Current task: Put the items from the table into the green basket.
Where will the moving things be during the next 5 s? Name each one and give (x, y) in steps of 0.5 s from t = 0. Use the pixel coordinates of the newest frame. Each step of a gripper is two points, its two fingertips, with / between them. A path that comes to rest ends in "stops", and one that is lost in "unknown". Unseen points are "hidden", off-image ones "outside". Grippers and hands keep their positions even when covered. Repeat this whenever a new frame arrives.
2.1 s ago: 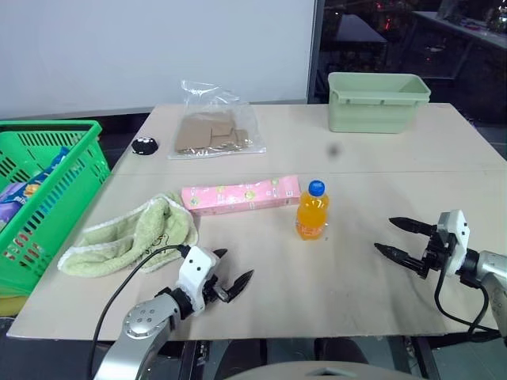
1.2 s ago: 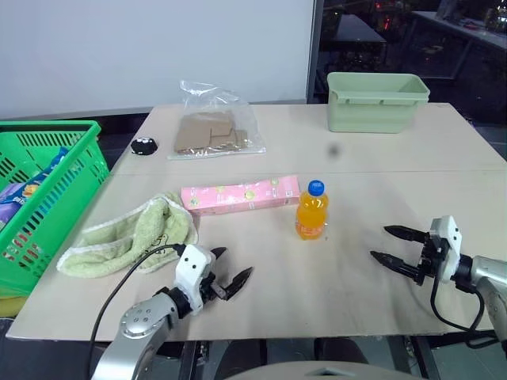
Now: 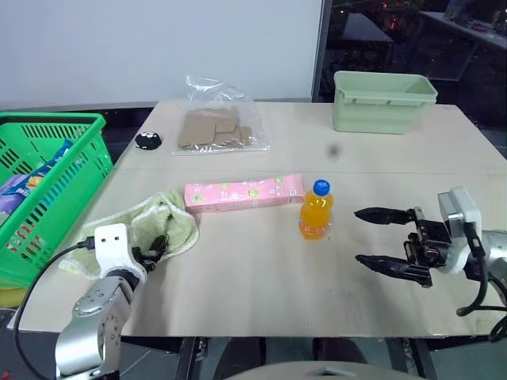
light green towel: (135, 234) (127, 218) (184, 84) (289, 111) (289, 161) (286, 162) (314, 163) (316, 164) (305, 163) (292, 162) (302, 163)
orange drink bottle: (317, 211) (317, 211) (317, 211) (305, 211) (279, 211) (278, 212) (301, 209) (303, 209) (309, 207) (317, 205) (251, 187)
long pink package: (245, 192) (245, 192) (245, 193) (232, 196) (201, 204) (199, 206) (228, 196) (230, 196) (219, 200) (205, 205) (216, 202)
left gripper: (147, 242)/(164, 236) (119, 221)/(133, 214) (170, 88)/(182, 85) (267, 94)/(280, 96) (257, 83)/(281, 91) (224, 95)/(253, 113) (232, 186)/(249, 211) (277, 200)/(292, 228) (296, 200)/(309, 226) (309, 197)/(320, 222) (245, 182)/(258, 201)
right gripper: (354, 213)/(355, 256) (356, 212)/(355, 255) (373, 168)/(359, 202) (412, 162)/(383, 183) (416, 171)/(384, 189) (401, 178)/(375, 201) (385, 196)/(367, 224) (387, 201)/(371, 229) (393, 204)/(375, 232) (400, 206)/(381, 235) (383, 197)/(367, 227)

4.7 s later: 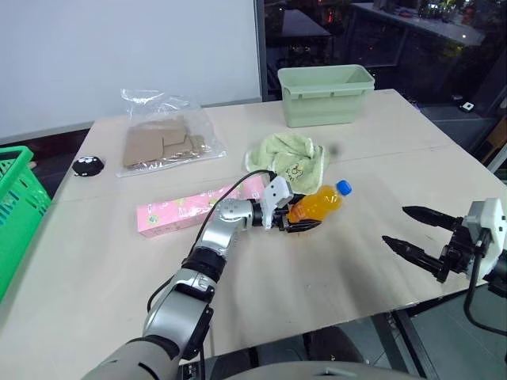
light green towel: (289, 161) (310, 163) (330, 165) (347, 166) (344, 166) (341, 166) (323, 166) (308, 164) (305, 163) (306, 163) (313, 163)
orange drink bottle: (318, 204) (206, 175) (94, 146) (6, 129) hidden hidden hidden hidden hidden hidden hidden
long pink package: (203, 206) (225, 200) (247, 195) (265, 190) (261, 190) (257, 191) (236, 195) (221, 198) (218, 198) (203, 156) (123, 93)
left gripper: (312, 196)/(322, 222) (201, 173)/(215, 187) (89, 149)/(107, 153) (0, 138)/(26, 135) (16, 132)/(51, 129) (32, 127)/(75, 124) (195, 145)/(209, 172) (227, 172)/(229, 200) (225, 185)/(228, 206) (207, 150)/(213, 164) (121, 93)/(132, 100)
right gripper: (402, 207)/(382, 236) (371, 190)/(357, 221) (340, 172)/(333, 207) (314, 155)/(310, 192) (321, 153)/(313, 189) (328, 150)/(316, 185) (360, 165)/(344, 195) (368, 187)/(350, 216) (367, 192)/(349, 221) (354, 169)/(338, 200) (330, 142)/(320, 175)

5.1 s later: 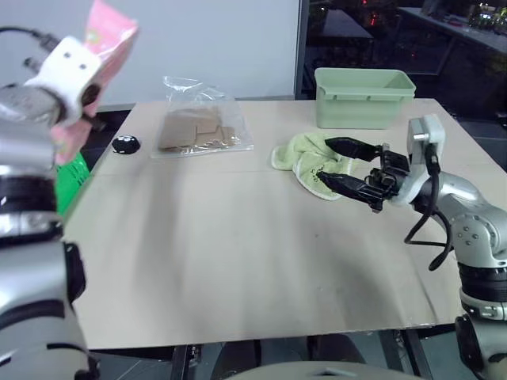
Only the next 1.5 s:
light green towel: (316, 164) (332, 166) stops
long pink package: (90, 82) (0, 111) (17, 185) (14, 194)
left gripper: (86, 83)/(100, 89) (0, 128)/(2, 131) (0, 146)/(4, 158) (133, 131)/(167, 150)
right gripper: (325, 141)/(316, 173) (314, 145)/(310, 180) (318, 147)/(311, 182) (354, 170)/(342, 196)

